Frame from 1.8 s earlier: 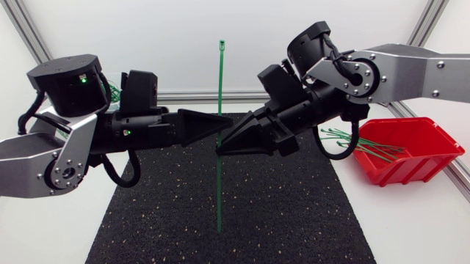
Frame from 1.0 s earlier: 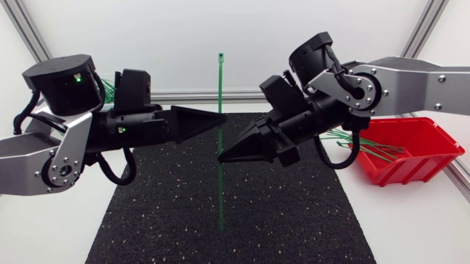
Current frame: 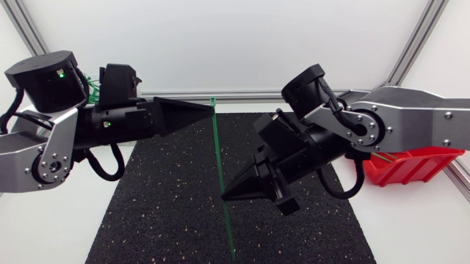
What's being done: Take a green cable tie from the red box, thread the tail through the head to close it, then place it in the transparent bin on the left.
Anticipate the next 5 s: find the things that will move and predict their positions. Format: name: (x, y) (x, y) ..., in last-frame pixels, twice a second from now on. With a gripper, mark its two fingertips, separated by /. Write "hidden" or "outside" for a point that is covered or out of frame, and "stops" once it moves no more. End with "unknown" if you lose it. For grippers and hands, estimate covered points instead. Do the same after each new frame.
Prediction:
green cable tie: (221, 177) (221, 175) (222, 177) (223, 177) (222, 177) (222, 178) (221, 179) (221, 179) (218, 182) (214, 189) (210, 189)
robot's left gripper: (212, 112)/(215, 112) (215, 123)/(217, 123) (213, 118)/(215, 119) (217, 122)/(218, 124) (218, 125)/(219, 126) (218, 124)/(219, 125) (215, 120)/(216, 121) (215, 120)/(216, 120) (216, 119)/(216, 119) (218, 125)/(218, 125) (215, 117)/(215, 117)
robot's right gripper: (219, 200)/(219, 200) (219, 197)/(219, 197) (221, 199)/(221, 199) (222, 197)/(222, 197) (221, 197)/(221, 197) (221, 198)/(221, 198) (220, 200)/(220, 200) (220, 200)/(220, 200) (226, 203)/(230, 186) (247, 196)/(254, 162) (255, 190)/(253, 149)

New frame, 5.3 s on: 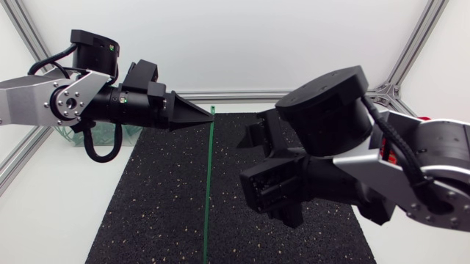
green cable tie: (208, 188) (201, 177) (201, 177) (201, 175) (199, 174) (198, 174) (199, 175) (199, 176) (204, 175) (211, 173) (209, 185)
robot's left gripper: (215, 121)/(215, 121) (207, 109)/(207, 109) (208, 111)/(208, 111) (208, 110)/(208, 110) (205, 109)/(205, 109) (205, 109)/(205, 109) (205, 112)/(205, 112) (205, 111)/(205, 111) (204, 113)/(204, 113) (208, 127)/(208, 127) (215, 142)/(215, 142)
robot's right gripper: (247, 188)/(236, 147) (235, 185)/(216, 154) (221, 200)/(198, 184) (203, 220)/(181, 214) (202, 233)/(182, 229) (199, 230)/(189, 227) (196, 223)/(191, 221) (194, 222)/(191, 221) (192, 219)/(192, 219) (198, 210)/(198, 210) (200, 227)/(200, 227)

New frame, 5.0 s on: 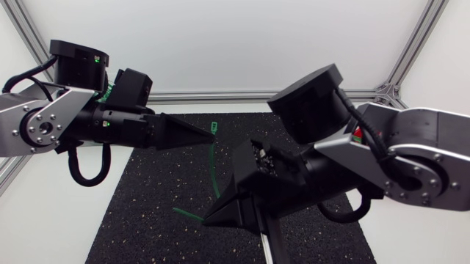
green cable tie: (209, 185) (206, 187) (210, 185) (217, 180) (221, 182) (222, 182) (224, 183) stops
robot's right gripper: (200, 227)/(200, 227) (198, 215)/(198, 215) (197, 190)/(197, 190) (197, 171)/(197, 171) (206, 166)/(206, 166) (208, 166)/(208, 166) stops

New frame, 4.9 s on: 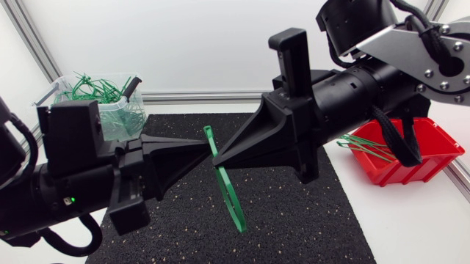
green cable tie: (226, 183) (227, 179) (227, 175) (228, 174) (229, 177) (224, 179) (220, 180) (218, 174) stops
robot's right gripper: (210, 165)/(210, 165) (208, 150)/(208, 150) (208, 153)/(208, 153) (212, 152)/(212, 152) (210, 147)/(210, 147) (210, 148)/(210, 148) (211, 147)/(211, 147) (212, 143)/(221, 161) (227, 132)/(239, 162) (244, 110)/(252, 141) (223, 107)/(231, 132)

